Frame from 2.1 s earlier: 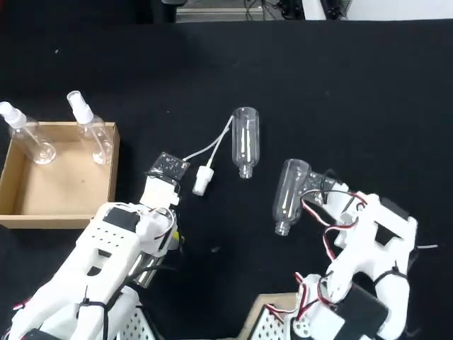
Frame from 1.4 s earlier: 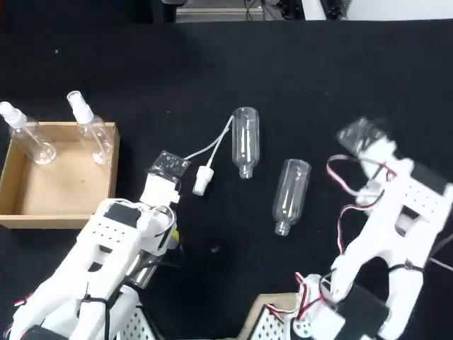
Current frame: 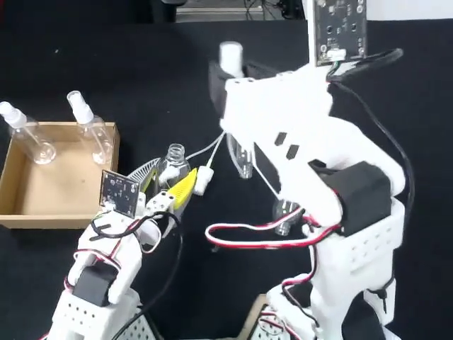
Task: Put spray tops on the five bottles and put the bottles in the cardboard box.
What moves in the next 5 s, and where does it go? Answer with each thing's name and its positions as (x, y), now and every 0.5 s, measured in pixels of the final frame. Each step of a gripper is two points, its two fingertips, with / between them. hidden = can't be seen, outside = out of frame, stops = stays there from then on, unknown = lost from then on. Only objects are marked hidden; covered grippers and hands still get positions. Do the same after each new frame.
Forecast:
clear plastic bottle: (173, 170) (177, 172) (180, 175) (184, 177) (146, 147) (161, 145) (181, 150) (184, 155) (180, 149) stops
white spray top with tube: (231, 81) (208, 67) (185, 52) (162, 37) (166, 43) (169, 40) (171, 37) (173, 45) (173, 47) (171, 45) (166, 57)
left gripper: (160, 158)/(196, 169) (165, 159)/(200, 171) (169, 160)/(204, 174) (174, 161)/(208, 176) (130, 132)/(169, 136) (147, 127)/(185, 138) (169, 129)/(206, 148) (171, 136)/(208, 153) (166, 129)/(204, 148) (165, 125)/(202, 144) (163, 126)/(202, 145)
right gripper: (214, 62)/(244, 60) (189, 46)/(222, 43) (164, 29)/(200, 26) (139, 12)/(178, 8) (144, 19)/(182, 15) (147, 14)/(184, 10) (148, 11)/(186, 7) (149, 23)/(185, 16) (149, 26)/(185, 18) (145, 22)/(184, 15) (138, 38)/(178, 29)

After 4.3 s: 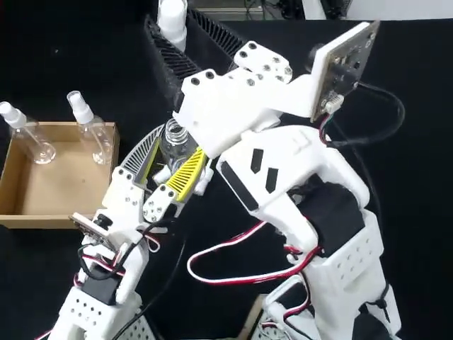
clear plastic bottle: (178, 146) (178, 146) (178, 146) (178, 146) (180, 146) (164, 144) (133, 159) hidden hidden hidden hidden
white spray top with tube: (173, 40) (168, 52) (161, 65) (172, 119) (173, 120) (158, 113) (130, 124) hidden hidden hidden hidden
left gripper: (164, 125)/(202, 144) (166, 125)/(202, 144) (160, 127)/(201, 147) (157, 130)/(202, 146) (163, 125)/(207, 140) (147, 123)/(189, 132) (119, 142)/(158, 144) (48, 149)/(63, 142) (0, 154)/(0, 139) (0, 152)/(0, 136) (0, 152)/(0, 135)
right gripper: (147, 16)/(186, 8) (141, 33)/(181, 24) (134, 47)/(172, 37) (143, 69)/(185, 47) (254, 81)/(280, 69) (268, 125)/(297, 118) (254, 138)/(281, 127) (250, 140)/(275, 130) (243, 145)/(265, 135) (232, 152)/(254, 145) (231, 154)/(253, 146)

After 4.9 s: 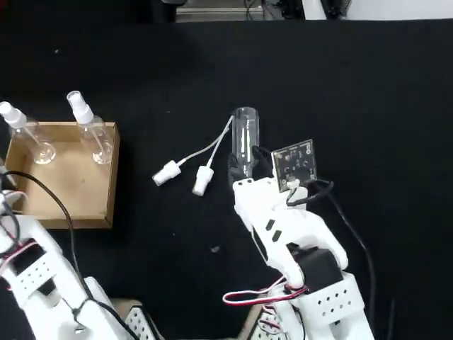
left gripper: (0, 152)/(0, 135) (0, 153)/(1, 135) (0, 152)/(11, 135) outside outside outside outside outside outside outside outside

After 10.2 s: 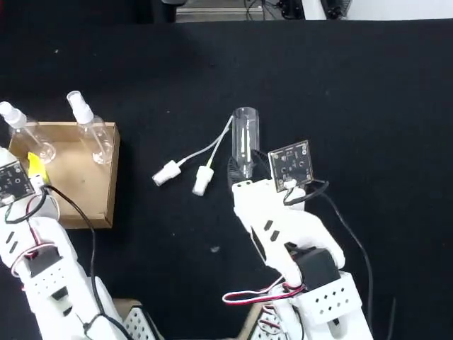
clear plastic bottle: (23, 178) (21, 175) (20, 172) (20, 171) (21, 171) (22, 171) stops
white spray top with tube: (5, 159) (4, 156) (3, 153) (3, 152) (4, 151) (5, 150) (6, 149) stops
left gripper: (2, 168)/(29, 152) (1, 165)/(25, 147) (0, 162)/(21, 143) (0, 161)/(20, 142) (0, 163)/(23, 144) (1, 162)/(25, 143) (1, 162)/(28, 142) (0, 163)/(31, 140) (0, 163)/(31, 140) (0, 162)/(33, 139) (1, 163)/(35, 140)

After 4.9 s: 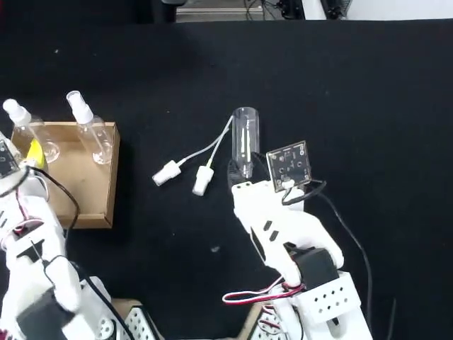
left gripper: (1, 161)/(35, 138) (4, 169)/(37, 147) (7, 176)/(38, 157) (5, 186)/(30, 167) (0, 195)/(17, 176) (1, 196)/(24, 178) (6, 195)/(30, 180) (13, 196)/(35, 182) stops

